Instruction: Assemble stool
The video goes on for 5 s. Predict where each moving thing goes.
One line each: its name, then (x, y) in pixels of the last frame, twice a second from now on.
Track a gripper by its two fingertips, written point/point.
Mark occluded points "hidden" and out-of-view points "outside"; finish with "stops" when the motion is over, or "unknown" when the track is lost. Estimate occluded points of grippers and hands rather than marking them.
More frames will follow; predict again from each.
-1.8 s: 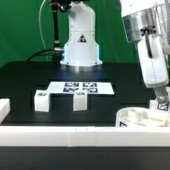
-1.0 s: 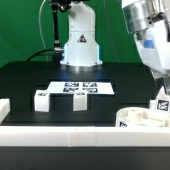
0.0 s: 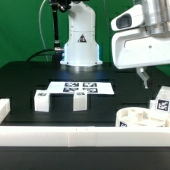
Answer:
white stool leg: (163, 103) (163, 103) (163, 103) (163, 103) (163, 103) (163, 103) (162, 104) (161, 104) (159, 105) (158, 106) (154, 105)
gripper: (153, 87)/outside (152, 89)/outside (154, 90)/outside (157, 92)/outside (160, 98)/(165, 90) (158, 101)/(164, 93) (159, 99)/(162, 95) (156, 99)/(166, 95) (152, 99)/(167, 97) (149, 99)/(167, 98) (148, 98)/(165, 98)

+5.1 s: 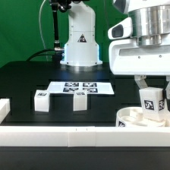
gripper: (149, 97)/(165, 98) (156, 96)/(165, 99) (161, 96)/(163, 100) (163, 96)/(160, 101) (164, 86)/(163, 91) (163, 84)/outside (159, 83)/outside (151, 81)/outside (149, 83)/outside (156, 86)/outside (156, 91)/outside

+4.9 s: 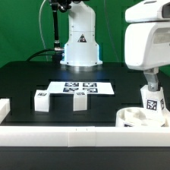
white stool leg: (154, 103) (154, 103) (154, 103) (154, 103) (155, 102) (156, 102) (157, 103) (159, 104) (161, 105) (163, 106) (163, 106)
gripper: (157, 90)/outside (153, 100)/outside (152, 100)/(166, 95) (154, 99)/(163, 96) (152, 98)/(165, 95) (151, 97)/(168, 96) (150, 97)/(167, 98) (150, 96)/(165, 99) (152, 96)/(163, 100) (158, 96)/(159, 100) (161, 96)/(157, 100)

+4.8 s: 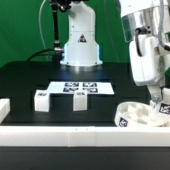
gripper: (161, 96)/(158, 100) (163, 95)/(156, 102) (158, 83)/(160, 88) (155, 79)/(159, 83) (138, 80)/(149, 82) (134, 80)/(148, 82) (120, 80)/(137, 80) (114, 83)/(144, 82) (107, 84)/(140, 82) (82, 85)/(114, 83) (68, 94)/(98, 93)

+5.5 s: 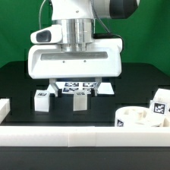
white stool leg: (80, 100) (80, 100) (80, 100) (80, 100) (80, 100) (80, 98) (84, 91) (88, 84) (94, 83) (101, 85) (107, 85)
gripper: (61, 97)/(89, 96) (63, 93)/(91, 92) (67, 95)/(94, 94) (68, 97)/(94, 97) (70, 103)/(91, 103) (73, 104)/(86, 105) (79, 90)/(92, 89) (79, 92)/(94, 91) (86, 85)/(101, 84) (86, 86)/(101, 85) (99, 79)/(116, 78)

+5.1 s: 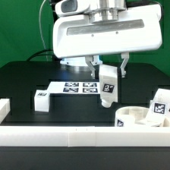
white stool leg: (160, 107) (160, 107) (160, 107) (160, 107) (160, 106) (160, 106) (159, 106) (155, 105) stops
round white stool seat: (139, 120) (139, 120) (139, 120) (139, 120) (139, 120) (139, 120) (139, 119) (134, 120) stops
white stool leg: (108, 85) (129, 82) (131, 86) (133, 88) (133, 91) (132, 95) (130, 98) (125, 100) (122, 102) stops
gripper: (100, 79)/(117, 77) (119, 75)/(136, 72) (120, 79)/(138, 77) (120, 81)/(138, 79) (124, 82)/(142, 80) (120, 87)/(137, 85) (121, 91)/(138, 89) (117, 92)/(134, 91) (112, 92)/(139, 91) (102, 84)/(137, 81) (102, 82)/(137, 79)

